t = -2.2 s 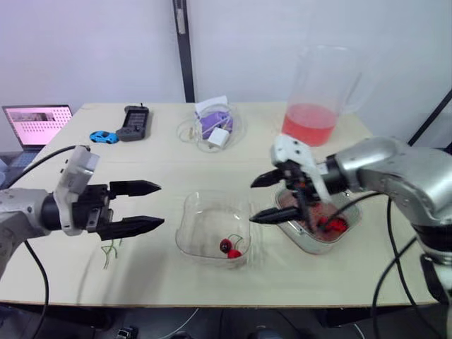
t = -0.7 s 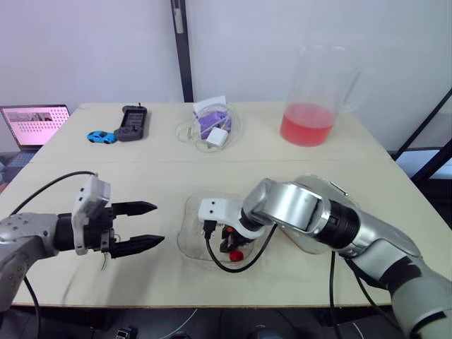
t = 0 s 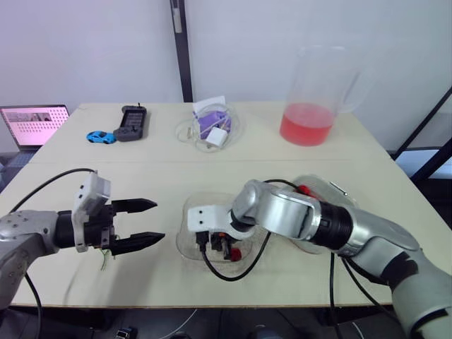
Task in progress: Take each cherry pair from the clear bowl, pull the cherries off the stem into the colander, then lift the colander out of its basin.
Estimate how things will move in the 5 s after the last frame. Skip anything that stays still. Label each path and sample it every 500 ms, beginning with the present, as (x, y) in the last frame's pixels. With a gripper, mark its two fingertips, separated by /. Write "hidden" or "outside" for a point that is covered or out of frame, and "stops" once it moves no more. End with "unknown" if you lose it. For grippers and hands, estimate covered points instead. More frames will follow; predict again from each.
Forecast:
dark red cherry: hidden hidden (206, 234) (207, 234) (208, 227) (208, 194) (213, 175) (206, 179) (204, 180) (202, 181) (206, 183)
bright red cherry: (234, 254) (217, 234) (220, 236) (220, 236) (223, 227) (225, 193) (228, 173) (223, 174) (221, 177) (219, 180) (222, 181)
green forked cherry stem: hidden hidden (210, 223) hidden (215, 211) (210, 178) (211, 160) (207, 162) (205, 166) (202, 169) (206, 171)
left gripper: (157, 204)/(165, 234) (162, 203)/(169, 234) (163, 204)/(168, 235) (162, 205)/(166, 236) (160, 205)/(164, 237) (167, 169)/(174, 196) (195, 147)/(203, 167) (213, 148)/(220, 168) (211, 155)/(216, 166) (210, 161)/(212, 165) (214, 163)/(215, 165)
right gripper: (217, 246)/(227, 258) (210, 234)/(212, 249) (224, 229)/(221, 248) (222, 230)/(218, 247) (221, 223)/(218, 233) (224, 187)/(223, 199) (222, 166)/(227, 181) (218, 167)/(222, 182) (229, 160)/(228, 181) (241, 153)/(234, 180) (237, 160)/(229, 184)

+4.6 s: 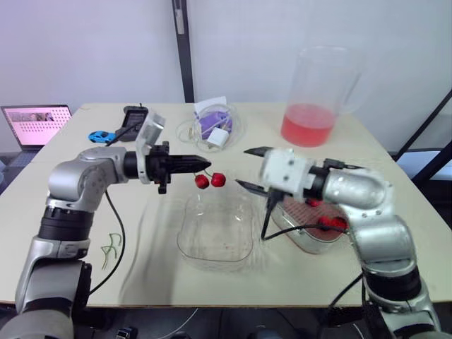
dark red cherry: (202, 182) (207, 183) (209, 183) (210, 183) (211, 184) (210, 188) (208, 190) (210, 190) (213, 189) stops
bright red cherry: (218, 180) (224, 181) (225, 182) (228, 182) (241, 177) (277, 150) (312, 192) (312, 211) (309, 211) (308, 209) (307, 207)
green forked cherry stem: (202, 170) (207, 171) (209, 172) (211, 172) (214, 173) (215, 177) (213, 180) (215, 179) (218, 178) stops
left gripper: (210, 162)/(211, 165) (215, 163)/(216, 165) (218, 163)/(218, 165) (219, 163)/(220, 165) (220, 163)/(221, 165) (219, 168)/(220, 170) (216, 170)/(217, 172) (218, 169)/(218, 171) (220, 168)/(221, 170) stops
right gripper: (244, 152)/(235, 180) (235, 162)/(227, 185) (226, 170)/(221, 185) (220, 176)/(219, 185) (234, 172)/(231, 181) (272, 141)/(269, 148) (306, 183)/(302, 190) (318, 172)/(313, 193) (270, 167)/(260, 194) (220, 170)/(205, 196) (214, 180)/(204, 196)

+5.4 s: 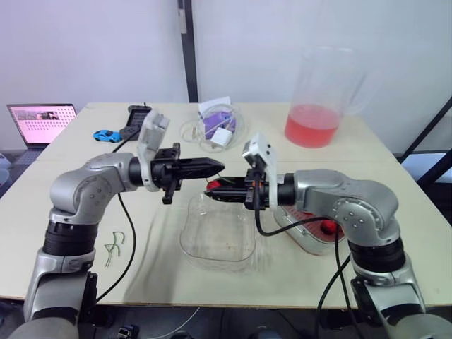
dark red cherry: (214, 188) (237, 198) (265, 210) (293, 222) (316, 231) (319, 232) (319, 232) (319, 232) (320, 233) (319, 233) hidden
green forked cherry stem: (220, 175) (221, 175) (214, 180) (206, 185) (194, 191) (133, 222) (141, 234) stops
left gripper: (224, 165)/(225, 167) (225, 164)/(225, 166) (217, 169)/(217, 171) (208, 174)/(209, 176) (196, 179)/(197, 182) (136, 210)/(136, 213) (114, 223)/(131, 236) (107, 185)/(122, 201) (169, 179)/(172, 208) (202, 184)/(200, 217) (208, 192)/(206, 227)
right gripper: (211, 182)/(204, 192) (232, 194)/(227, 203) (261, 181)/(257, 197) (289, 168)/(286, 190) (300, 157)/(302, 183) (271, 153)/(275, 184) (268, 153)/(269, 184) (270, 155)/(271, 186) (300, 172)/(297, 202) (316, 192)/(302, 221) (306, 208)/(292, 228)

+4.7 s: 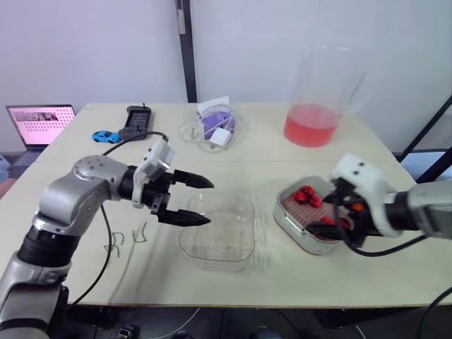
bright red cherry: (302, 198) hidden hidden hidden hidden (308, 194) (313, 184) (315, 181) (310, 175) (290, 171) (262, 171)
pale green colander: (319, 213) (319, 213) (319, 213) (322, 211) (325, 208) (329, 202) (335, 192) (337, 189) (332, 182) (312, 174) (281, 170)
red cherry: (308, 191) hidden hidden hidden hidden (311, 183) (314, 173) (314, 170) (309, 164) (288, 161) (260, 164)
red cherry: (316, 202) hidden hidden hidden hidden hidden (328, 178) (328, 179) (323, 172) (302, 168) (272, 168)
left gripper: (215, 186)/(211, 221) (203, 196)/(203, 230) (202, 194)/(201, 230) (206, 191)/(204, 227) (211, 189)/(208, 224) (215, 187)/(211, 221) (218, 186)/(213, 220) (218, 185)/(213, 219) (216, 182)/(213, 216) (207, 181)/(207, 214) (192, 182)/(197, 214)
right gripper: (322, 200)/(304, 228) (295, 213)/(284, 227) (295, 222)/(291, 227) (299, 222)/(295, 227) (303, 222)/(299, 227) (309, 219)/(305, 225) (318, 211)/(315, 218) (321, 209)/(319, 216) (318, 204)/(316, 210) (300, 194)/(297, 201) (272, 186)/(269, 192)

